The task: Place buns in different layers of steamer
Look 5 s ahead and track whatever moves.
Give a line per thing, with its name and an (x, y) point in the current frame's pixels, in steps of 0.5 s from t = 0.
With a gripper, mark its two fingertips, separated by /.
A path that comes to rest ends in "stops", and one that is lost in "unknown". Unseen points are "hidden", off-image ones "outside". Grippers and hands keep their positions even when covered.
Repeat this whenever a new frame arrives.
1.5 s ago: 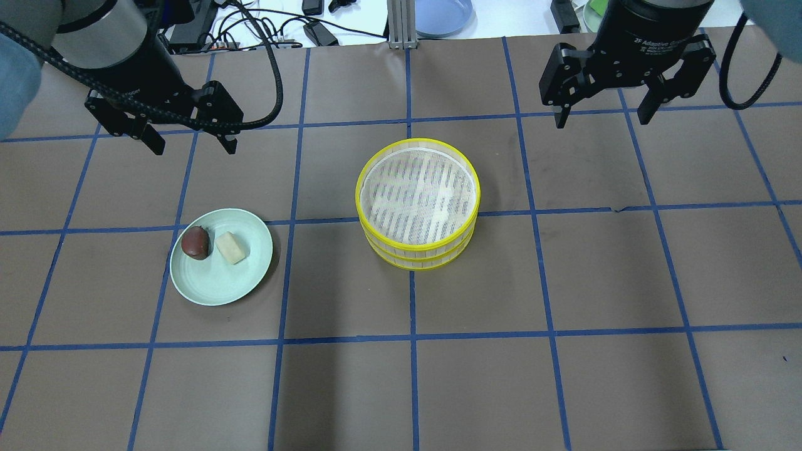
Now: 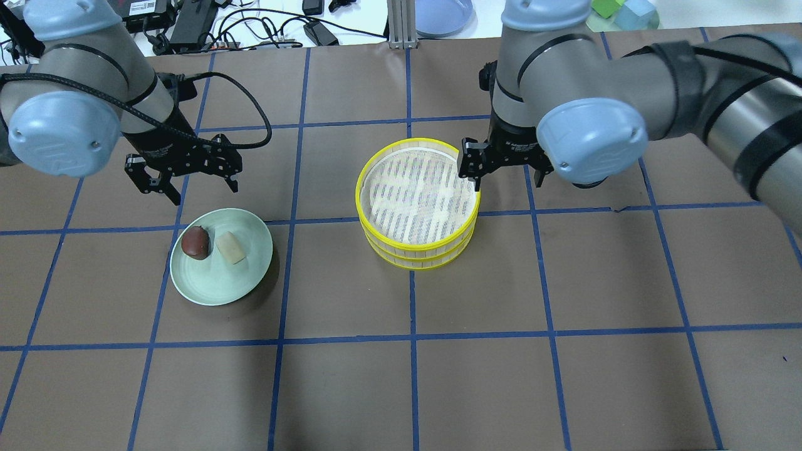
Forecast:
yellow-rimmed steamer tray: (417, 198) (419, 199) (421, 199) (440, 193) (503, 185) (549, 190) (554, 193) (549, 193) (533, 192) (467, 199) (427, 199)
white bun: (231, 248) (231, 248) (231, 248) (232, 243) (230, 222) (279, 189) (358, 178) (408, 199) (413, 219) (414, 220) hidden
robot's left gripper: (181, 201)/(234, 189) (204, 232)/(251, 218) (221, 248)/(263, 236) (237, 244)/(251, 240) (222, 221)/(227, 220) (268, 181)/(272, 178) (358, 167)/(362, 164) (407, 195)/(414, 189) (388, 196)/(421, 170) (312, 177)/(356, 158) (191, 180)/(240, 178)
robot's right gripper: (479, 189)/(536, 185) (463, 205)/(506, 202) (476, 207)/(484, 207) (481, 190)/(486, 190) (566, 173)/(571, 172) (605, 174)/(609, 173) (605, 176)/(610, 174) (605, 176)/(609, 175) (590, 177)/(594, 175) (523, 189)/(528, 189) (483, 202)/(488, 202)

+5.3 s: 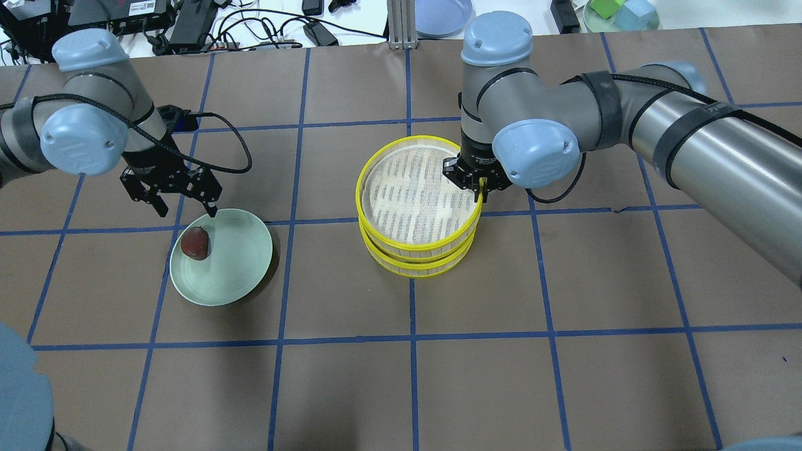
brown bun: (195, 243) (198, 245) (205, 237) (222, 209) (245, 183) (337, 181) (412, 184) (449, 202) (463, 209) stops
robot's left gripper: (168, 213)/(214, 213) (173, 239)/(214, 239) (193, 248)/(208, 248) (195, 224)/(201, 223) (241, 183)/(246, 181) (331, 175)/(335, 172) (408, 186)/(414, 180) (406, 196)/(436, 169) (364, 181)/(409, 154) (239, 145)/(292, 138) (130, 135)/(195, 139)
robot's right gripper: (477, 202)/(482, 202) (474, 204)/(479, 204) (472, 209)/(476, 209) (474, 211)/(479, 211) (473, 209)/(485, 209) (472, 158)/(530, 158) (496, 128)/(567, 128) (503, 135)/(575, 132) (508, 140)/(581, 133) stops

